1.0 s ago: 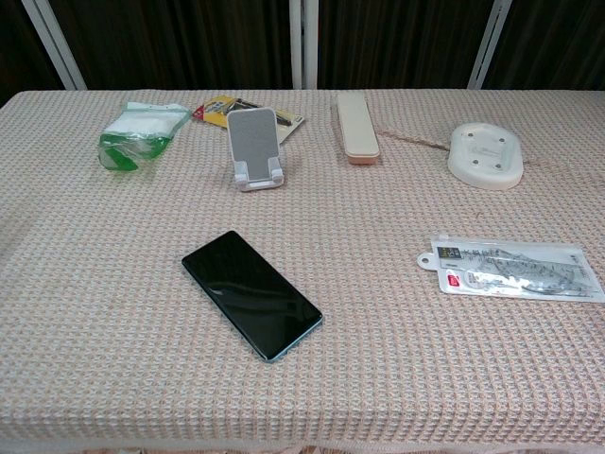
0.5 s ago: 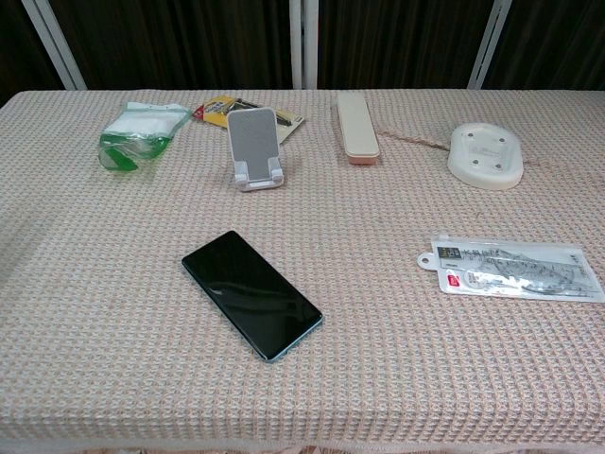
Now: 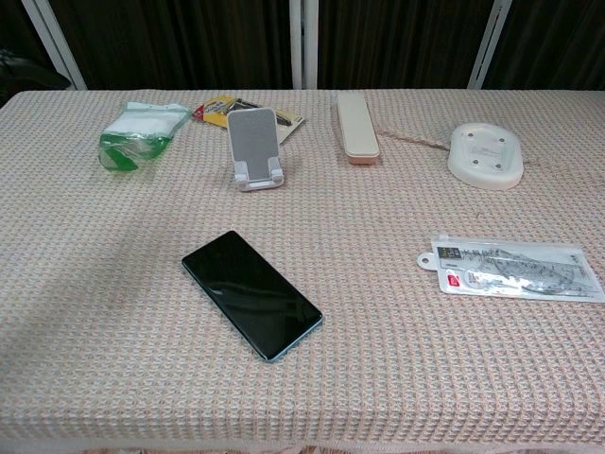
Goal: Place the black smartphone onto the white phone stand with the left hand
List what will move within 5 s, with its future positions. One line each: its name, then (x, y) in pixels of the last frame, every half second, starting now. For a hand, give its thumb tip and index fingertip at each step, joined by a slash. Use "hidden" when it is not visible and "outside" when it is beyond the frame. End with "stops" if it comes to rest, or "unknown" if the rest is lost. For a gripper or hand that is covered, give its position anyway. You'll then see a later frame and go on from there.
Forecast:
black smartphone: (251, 293) (251, 293) (251, 293) (251, 293) (251, 293) (246, 295) (242, 291) (245, 267) (218, 191) (179, 61) (220, 67)
left robot hand: (0, 147)/(70, 84) (130, 276)/(233, 201) (164, 287)/(265, 232) (182, 304)/(279, 256) (189, 304)/(277, 259) (188, 301)/(267, 264) (189, 292)/(258, 258) (192, 271)/(261, 230) (167, 191)/(238, 154) (128, 50)/(206, 24) (180, 51)/(253, 47)

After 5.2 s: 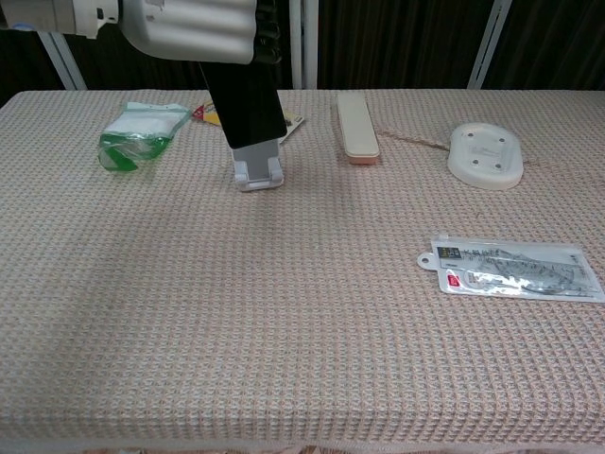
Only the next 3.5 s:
black smartphone: (237, 69) (250, 86) (253, 107) (256, 112) (253, 112) (254, 117) (258, 118) (261, 114)
left robot hand: (200, 52)/(272, 57) (216, 72)/(284, 80) (223, 97)/(288, 105) (225, 102)/(291, 110) (222, 101)/(288, 108) (223, 106)/(289, 114) (221, 111)/(297, 122) (217, 113)/(308, 130)

